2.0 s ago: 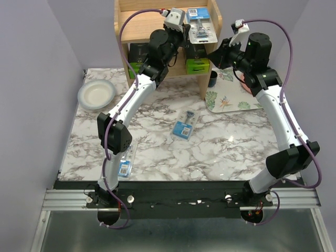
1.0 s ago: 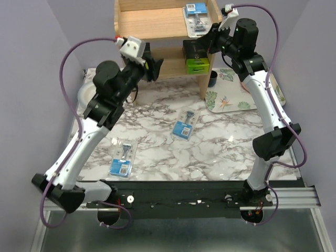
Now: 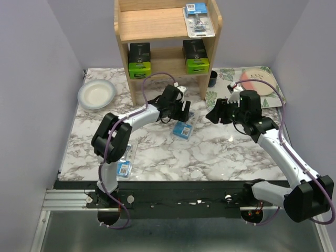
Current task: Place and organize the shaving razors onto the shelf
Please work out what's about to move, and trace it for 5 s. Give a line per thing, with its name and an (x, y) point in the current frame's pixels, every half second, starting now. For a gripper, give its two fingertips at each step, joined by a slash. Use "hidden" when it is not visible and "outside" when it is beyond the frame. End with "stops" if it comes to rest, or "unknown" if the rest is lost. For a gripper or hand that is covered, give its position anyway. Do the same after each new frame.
blue razor blister pack: (185, 124) (186, 125) (187, 130) (189, 151) (187, 153) (187, 153) (187, 153) (186, 151) (172, 111) (166, 64) (168, 19)
robot's left gripper: (177, 115)/(188, 119) (183, 117)/(190, 119) (186, 127)/(190, 130) (192, 150)/(192, 154) (171, 146)/(174, 159) (146, 127)/(158, 131) (132, 126)/(144, 127) (125, 123)/(137, 122) (124, 119)/(136, 118) (121, 115)/(133, 113) (123, 114)/(135, 112)
robot's right gripper: (207, 115)/(216, 114) (211, 117)/(220, 116) (213, 116)/(223, 115) (216, 120)/(227, 116) (192, 118)/(195, 106) (199, 151)/(197, 141) (193, 155)/(190, 145) (186, 151)/(185, 149) (176, 126)/(176, 126) (167, 42)/(167, 42) (169, 17)/(170, 17)

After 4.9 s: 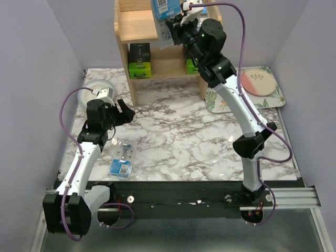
blue razor blister pack: (167, 21) (168, 13) (163, 14) (149, 24) stops
robot's left gripper: (122, 114)/(134, 112) (125, 114)/(137, 112) (126, 112)/(137, 110) (131, 68)/(143, 68) (154, 47)/(164, 39) (163, 47)/(168, 40) (159, 43)/(161, 36) (160, 40)/(162, 34) (160, 40)/(161, 34) (159, 44)/(160, 38) (161, 39)/(161, 38)
robot's right gripper: (168, 20)/(169, 19) (169, 9)/(170, 9) (166, 7)/(174, 4) outside (187, 31)/(198, 27) (198, 37)/(210, 33) (198, 39)/(210, 35) stops

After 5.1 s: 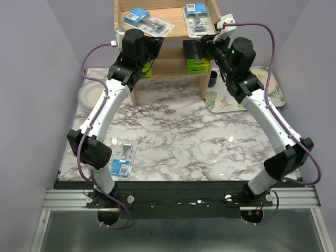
blue razor blister pack: (149, 23) (147, 24) (155, 23) (165, 24) (169, 25) stops
robot's left gripper: (161, 38)/(161, 38) (157, 40)/(157, 40) (168, 49)/(168, 49) (167, 46)/(167, 46) (158, 39)/(162, 38) (149, 47)/(155, 45) (145, 26)/(145, 26) (154, 27)/(154, 27) (155, 25)/(155, 25) (160, 25)/(160, 25) (162, 23)/(162, 23)
robot's right gripper: (197, 40)/(209, 35) (197, 40)/(209, 36) (198, 40)/(210, 36) (199, 44)/(210, 39) (199, 43)/(211, 39) (194, 45)/(204, 40) (191, 39)/(196, 37) (185, 37)/(190, 34) (180, 37)/(186, 34) stops

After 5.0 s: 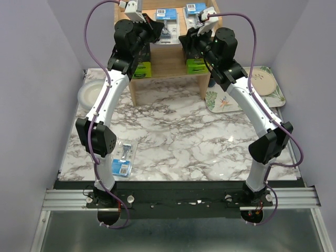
robot's left gripper: (162, 23)/(162, 23) (152, 19)/(152, 19) (118, 32)/(118, 32) (102, 43)/(102, 43) (101, 44)/(101, 44) (102, 45)/(102, 45) (107, 54)/(109, 54) (111, 79)/(125, 80) (125, 122)/(136, 122) (125, 140)/(135, 141) (123, 145)/(131, 147)
robot's right gripper: (179, 37)/(187, 34) (184, 37)/(192, 33) (173, 50)/(173, 50) (164, 47)/(164, 47) (164, 42)/(164, 42) (169, 40)/(169, 40) (168, 39)/(168, 39) (171, 66)/(176, 63) (188, 99)/(195, 93) (184, 97)/(192, 90) (186, 93)/(194, 86)

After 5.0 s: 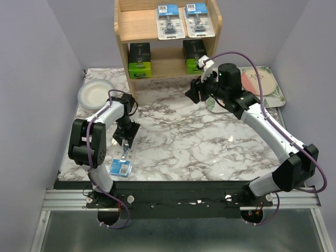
blue razor blister pack: (123, 159) (123, 159) (132, 143) (149, 135) stops
robot's left gripper: (123, 145)/(131, 147) (122, 154)/(128, 156) (133, 142)/(134, 143) (153, 134)/(152, 136) (154, 120)/(148, 127) (151, 127)/(157, 132) (152, 136)/(156, 136) (151, 135)/(155, 134) stops
robot's right gripper: (186, 93)/(194, 86) (185, 88)/(194, 81) (192, 85)/(201, 78) (207, 85)/(217, 79) (209, 88)/(219, 82) (198, 100)/(206, 94) (196, 108)/(203, 104) (196, 109)/(203, 105) stops

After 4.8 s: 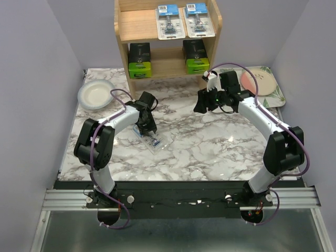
blue razor blister pack: (150, 136) (150, 136) (151, 136) (151, 137) (151, 119) (151, 102) (149, 75) (144, 22) (141, 17) (140, 22) (142, 30)
robot's left gripper: (149, 135)/(155, 133) (150, 135)/(154, 133) (149, 135)/(155, 133) (148, 133)/(154, 131) (149, 137)/(153, 136) (153, 129)/(153, 129) (144, 74)/(144, 74) (142, 21)/(142, 21) (134, 12)/(134, 12) (134, 11)/(136, 11) (130, 0)/(138, 0)
robot's right gripper: (194, 110)/(201, 106) (196, 112)/(203, 108) (196, 112)/(203, 108) (195, 113)/(202, 109) (195, 113)/(202, 109) (196, 113)/(203, 109) (200, 109)/(208, 104) (201, 115)/(209, 109) (202, 118)/(210, 112) stops

